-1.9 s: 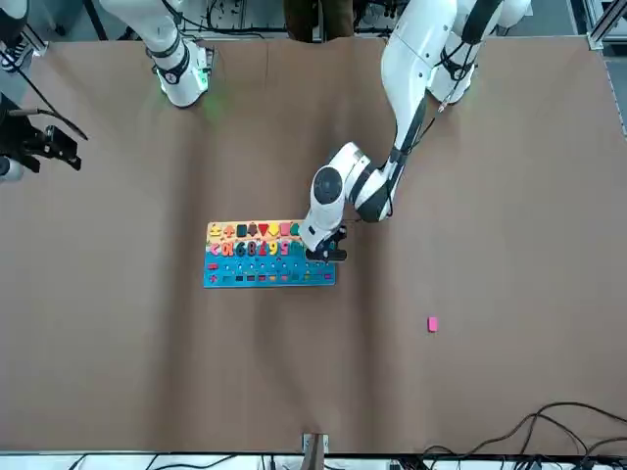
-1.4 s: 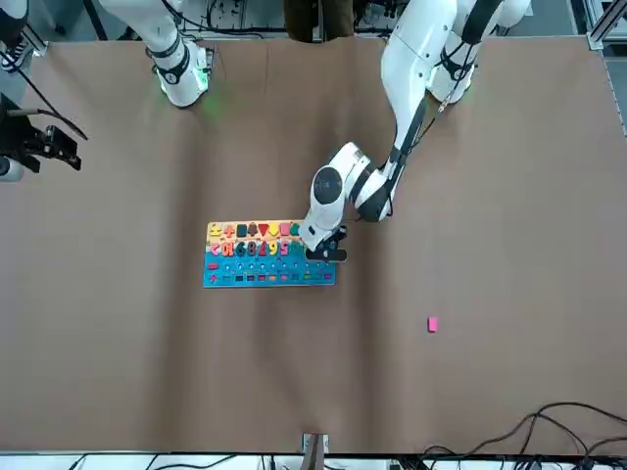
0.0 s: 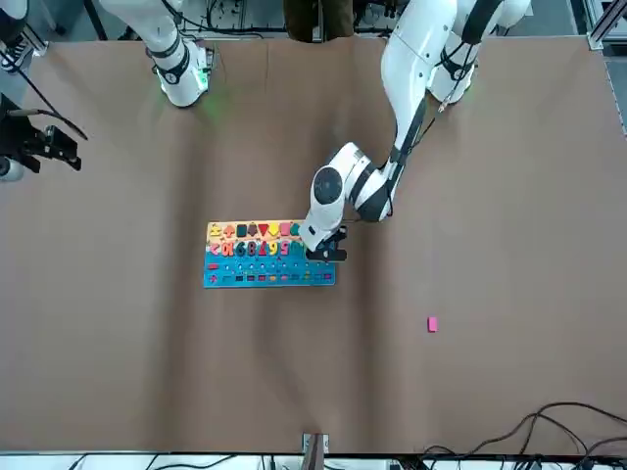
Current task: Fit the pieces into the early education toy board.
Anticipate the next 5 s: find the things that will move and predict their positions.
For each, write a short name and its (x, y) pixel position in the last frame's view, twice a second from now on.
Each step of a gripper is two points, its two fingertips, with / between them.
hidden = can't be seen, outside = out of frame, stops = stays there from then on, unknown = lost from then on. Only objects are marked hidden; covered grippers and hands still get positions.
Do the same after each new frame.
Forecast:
right gripper: (326, 253)/(326, 240) (326, 253)/(326, 238) (333, 258)/(333, 243) (355, 272)/(355, 257) (394, 298)/(394, 283) (424, 325)/(423, 310) (429, 333)/(428, 319) stops

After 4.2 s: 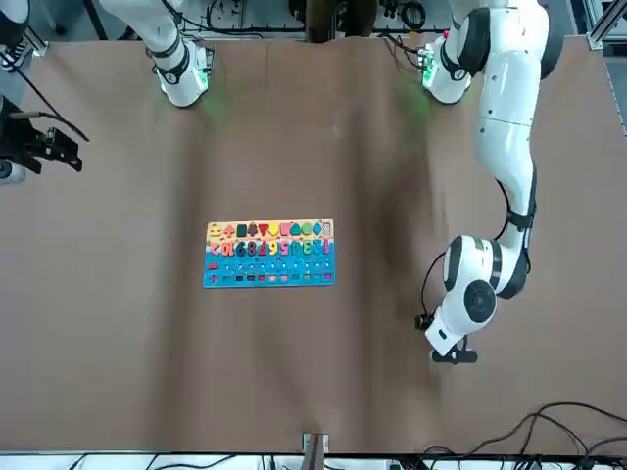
right gripper: (423, 331)/(422, 316) (425, 331)/(424, 317) (426, 330)/(426, 317) (428, 330)/(427, 317) (428, 330)/(428, 317) (428, 330)/(428, 317) (417, 323)/(417, 311) (404, 315)/(404, 303) (384, 301)/(384, 290) (341, 266)/(341, 254) (325, 244)/(325, 232)

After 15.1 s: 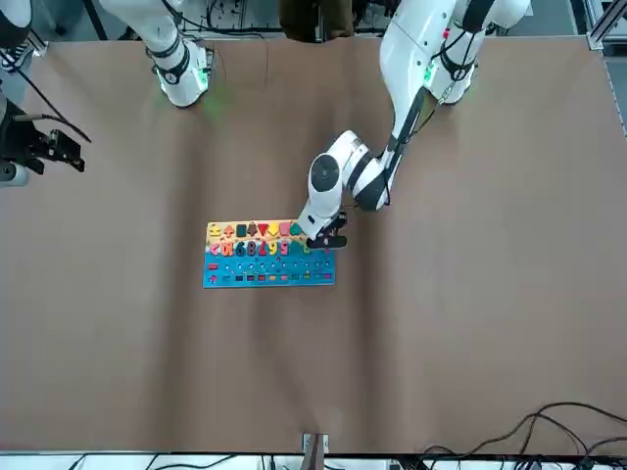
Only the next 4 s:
right gripper: (325, 233)/(325, 221) (325, 233)/(325, 221) (325, 233)/(325, 221) (325, 234)/(325, 220) (327, 234)/(327, 220) (343, 239)/(343, 224) (392, 257)/(391, 241) (442, 274)/(439, 257) (497, 250)/(494, 231)

